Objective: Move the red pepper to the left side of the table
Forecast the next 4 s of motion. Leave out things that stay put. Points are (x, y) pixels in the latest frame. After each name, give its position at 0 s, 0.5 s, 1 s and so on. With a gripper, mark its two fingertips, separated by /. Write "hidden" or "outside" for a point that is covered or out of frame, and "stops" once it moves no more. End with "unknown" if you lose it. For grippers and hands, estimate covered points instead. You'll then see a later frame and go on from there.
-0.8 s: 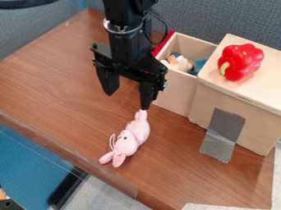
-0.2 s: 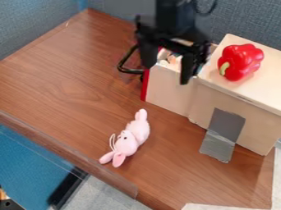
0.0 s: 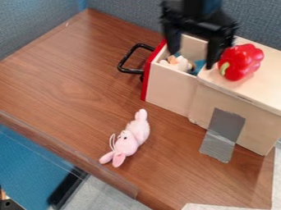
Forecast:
red bell pepper: (240, 62) (240, 62) (239, 62) (223, 57) (166, 36) (89, 58) (55, 76) (37, 91) (40, 98)
black robot gripper: (173, 54)/(209, 69) (204, 51)/(239, 66) (220, 54)/(254, 70) (204, 59)/(236, 74) (148, 42)/(180, 52) (75, 62)/(106, 70) (41, 79)/(70, 88) (24, 92)/(51, 102) (25, 93)/(53, 105)

